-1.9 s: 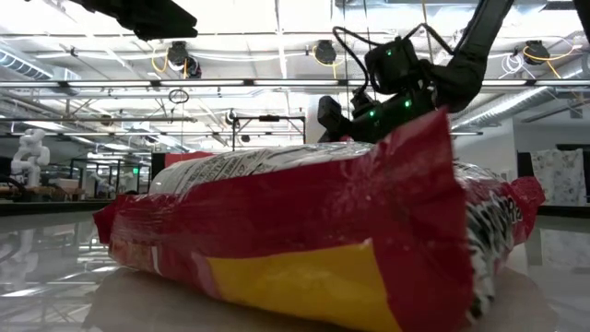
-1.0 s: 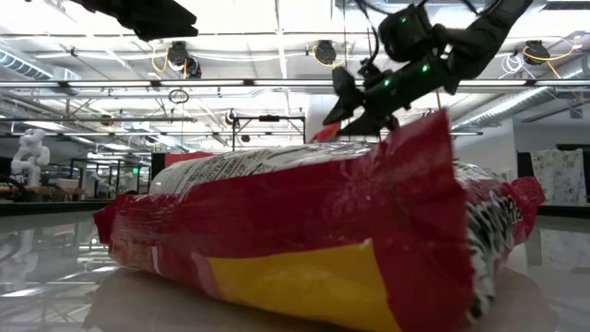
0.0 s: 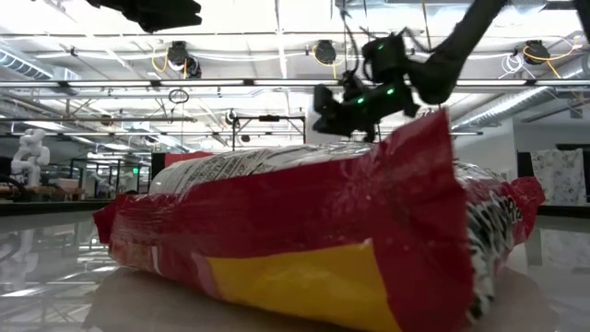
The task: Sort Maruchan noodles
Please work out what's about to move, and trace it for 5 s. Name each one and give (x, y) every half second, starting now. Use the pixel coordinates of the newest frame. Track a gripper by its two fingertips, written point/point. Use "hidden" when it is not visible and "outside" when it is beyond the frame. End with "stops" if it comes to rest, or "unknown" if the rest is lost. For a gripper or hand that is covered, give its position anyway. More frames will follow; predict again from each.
dark red noodle packet: (323, 231) (323, 231) (323, 231) (323, 231) (323, 231) (323, 231) (323, 231) (323, 231) (322, 231) (315, 224) (311, 199)
robot's left gripper: (202, 22)/(201, 11) (204, 22)/(203, 6) (207, 38)/(206, 24) (216, 48)/(215, 36) (215, 48)/(216, 30) (231, 22)/outside outside outside outside (184, 25)/outside (202, 38)/(191, 0)
robot's right gripper: (317, 128)/(320, 129) (305, 169)/(305, 169) (298, 148)/(298, 148) (301, 99)/(301, 99) (340, 52)/(340, 52) (430, 22)/(430, 33) (561, 60)/(548, 92) outside/(573, 136) (531, 233)/(485, 233) (437, 218)/(424, 219) (361, 153)/(361, 153)

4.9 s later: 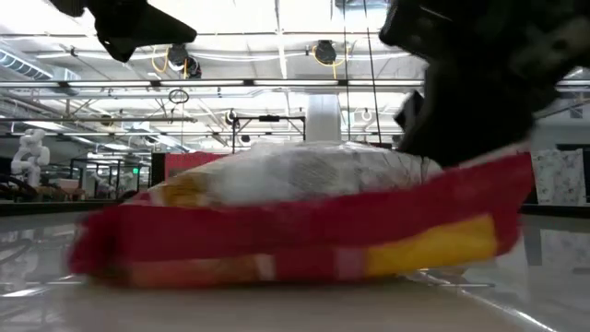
dark red noodle packet: (309, 218) (317, 124) (322, 72) (321, 82) (320, 93) (325, 98) (327, 101) (326, 102) (325, 103) (320, 109) (314, 117)
robot's left gripper: (196, 34)/outside (229, 56)/(228, 32) (254, 55)/(262, 42) (271, 56)/(279, 45) (274, 66)/(283, 51) (275, 66)/(284, 46) (275, 67)/(286, 46) (292, 85)/(307, 67) (298, 105)/(314, 94) (304, 94)/(311, 90) (302, 102)/(307, 103)
robot's right gripper: (381, 187)/(381, 188) (334, 50)/(334, 50) (343, 22)/(343, 22) (339, 40)/(339, 40) (331, 54)/(331, 54) (332, 55)/(332, 55) (334, 62)/(334, 62) (331, 61)/(331, 61) (328, 60)/(328, 60) (325, 58)/(325, 58) (326, 50)/(328, 53)

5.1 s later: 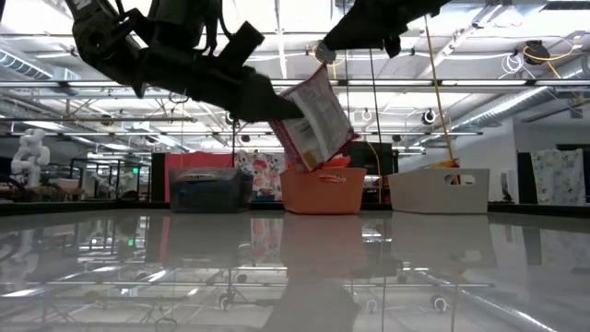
dark red noodle packet: (313, 119) (306, 136) (301, 148) (299, 156) (301, 156) (313, 152) (334, 130) (365, 85) (398, 88) (409, 123) (418, 143)
robot's left gripper: (299, 108)/(304, 111) (293, 124)/(296, 131) (289, 135)/(290, 143) (289, 137)/(290, 146) (288, 139)/(288, 148) (285, 137)/(287, 155) (278, 123)/(283, 137) (276, 141)/(279, 150) (276, 142)/(279, 149) (278, 138)/(282, 145) (283, 137)/(286, 140)
robot's right gripper: (327, 42)/(329, 46) (296, 47)/(303, 58) (294, 113)/(300, 104) (300, 151)/(302, 139) (300, 149)/(300, 143) (308, 149)/(308, 143) (333, 120)/(332, 117) (365, 76)/(365, 71) (400, 75)/(400, 69) (404, 115)/(404, 108) (426, 149)/(425, 140)

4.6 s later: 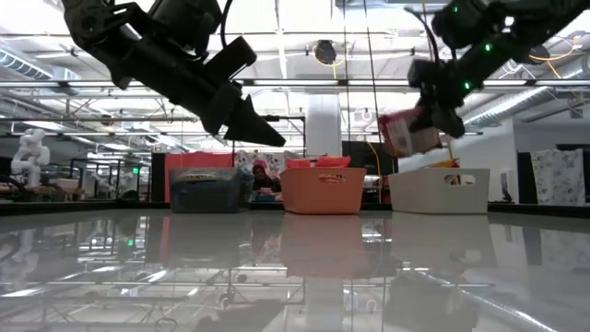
dark red noodle packet: (410, 132) (420, 145) (429, 159) (435, 166) (438, 168) stops
robot's left gripper: (279, 137)/(284, 143) (283, 137)/(286, 140) (284, 137)/(288, 137) (285, 134)/(288, 132) (290, 125)/(292, 121) (297, 113)/(298, 105) (295, 118)/(295, 110) (292, 120)/(296, 113) (280, 115)/(283, 107) (232, 50)/(229, 37) (172, 71)/(172, 71)
robot's right gripper: (410, 126)/(409, 119) (430, 153)/(427, 143) (427, 157)/(428, 148) (428, 159)/(433, 152) (413, 126)/(422, 126) (424, 160)/(428, 159) (411, 128)/(414, 129) (431, 155)/(434, 155) (408, 97)/(410, 98) (402, 90)/(402, 91) (414, 99)/(414, 99)

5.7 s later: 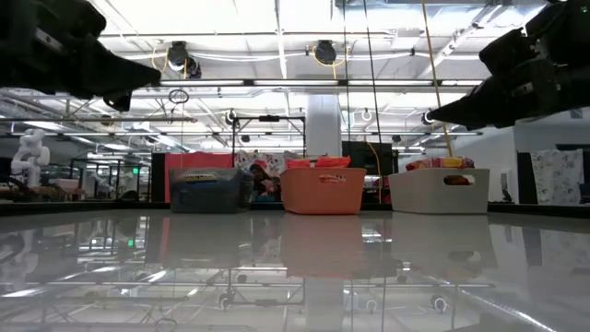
robot's left gripper: (159, 72)/(159, 72) (164, 83)/(164, 83) (160, 89)/(160, 89) (149, 74)/(149, 74) (144, 73)/(144, 73) (145, 72)/(145, 72) (143, 88)/(143, 88) (144, 80)/(144, 80) (143, 73)/(143, 73) (137, 62)/(137, 62) (131, 57)/(131, 57)
robot's right gripper: (434, 113)/(434, 113) (437, 99)/(437, 99) (445, 92)/(445, 92) (456, 98)/(456, 98) (459, 91)/(459, 91) (458, 93)/(458, 93) (470, 87)/(470, 87) (481, 81)/(481, 81) (481, 75)/(481, 75) stops

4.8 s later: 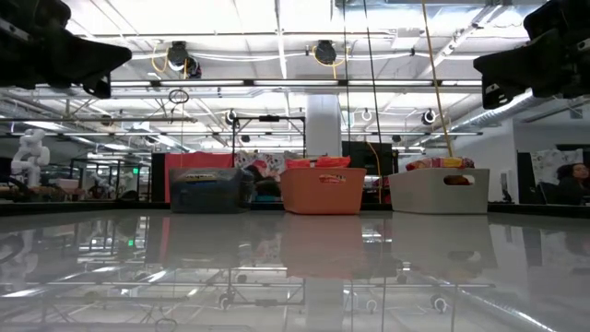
robot's left gripper: (130, 55)/(130, 55) (135, 65)/(135, 65) (133, 72)/(133, 72) (132, 73)/(132, 73) (132, 73)/(132, 73) (133, 69)/(133, 69) stops

